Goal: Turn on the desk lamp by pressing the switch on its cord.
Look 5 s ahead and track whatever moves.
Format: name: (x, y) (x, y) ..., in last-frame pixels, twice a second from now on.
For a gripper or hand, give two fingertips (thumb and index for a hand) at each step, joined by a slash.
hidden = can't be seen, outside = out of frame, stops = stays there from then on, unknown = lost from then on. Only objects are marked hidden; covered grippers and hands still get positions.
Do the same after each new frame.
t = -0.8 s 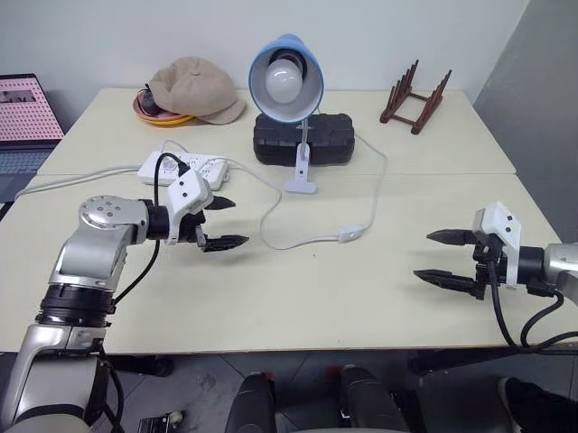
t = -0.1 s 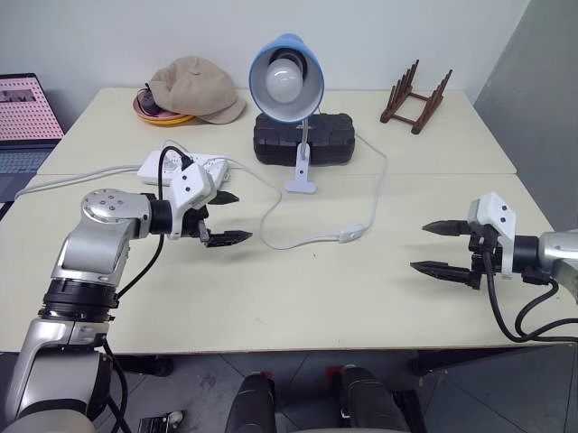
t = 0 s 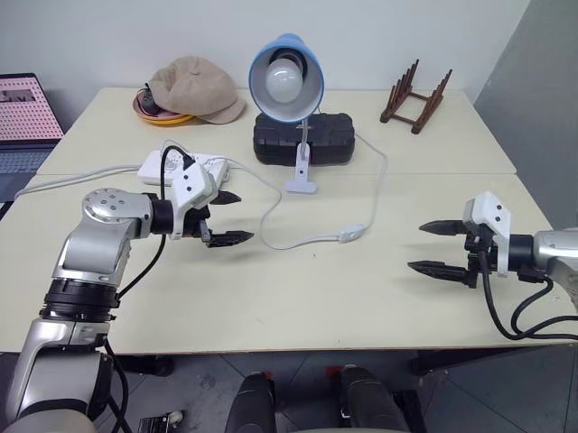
white inline cord switch: (351, 234) (347, 233) (345, 232) (342, 232) (337, 215) (331, 212) (329, 237) (331, 242) (329, 243) stops
left gripper: (242, 199)/(255, 235) (266, 209)/(276, 248) (271, 216)/(283, 255) (277, 222)/(289, 262) (282, 226)/(297, 253) (298, 227)/(313, 243) (319, 225)/(329, 242) (321, 229)/(329, 240) (323, 237)/(329, 243) (325, 244)/(330, 251) (327, 247)/(331, 253)
right gripper: (418, 227)/(407, 263) (387, 215)/(378, 249) (371, 220)/(366, 245) (356, 224)/(353, 241) (345, 217)/(342, 227) (338, 223)/(335, 231) (338, 248)/(334, 256) (338, 252)/(335, 260) (337, 254)/(333, 262) stops

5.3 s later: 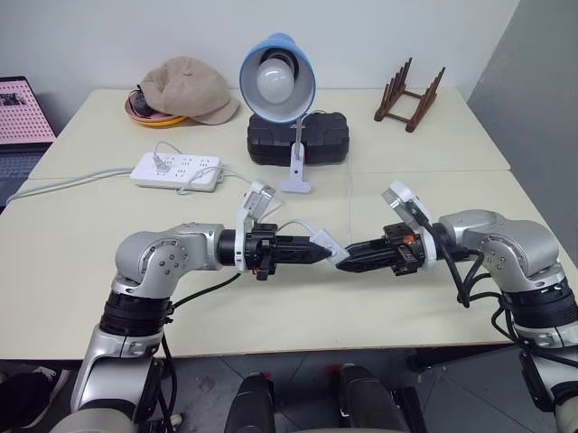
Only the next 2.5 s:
white inline cord switch: (330, 247) (331, 251) (334, 253) (339, 246) (346, 238) (350, 234)
left gripper: (329, 248)/(332, 253) (328, 250)/(331, 255) (323, 243)/(328, 249) (303, 230)/(311, 248) (280, 216)/(293, 247) (258, 205)/(274, 243)
right gripper: (339, 258)/(336, 266) (340, 262)/(337, 271) (343, 263)/(340, 272) (350, 251)/(347, 266) (357, 236)/(357, 259) (372, 220)/(371, 255)
human hand: outside (1, 183)/(12, 154) (1, 162)/(15, 146) outside outside outside

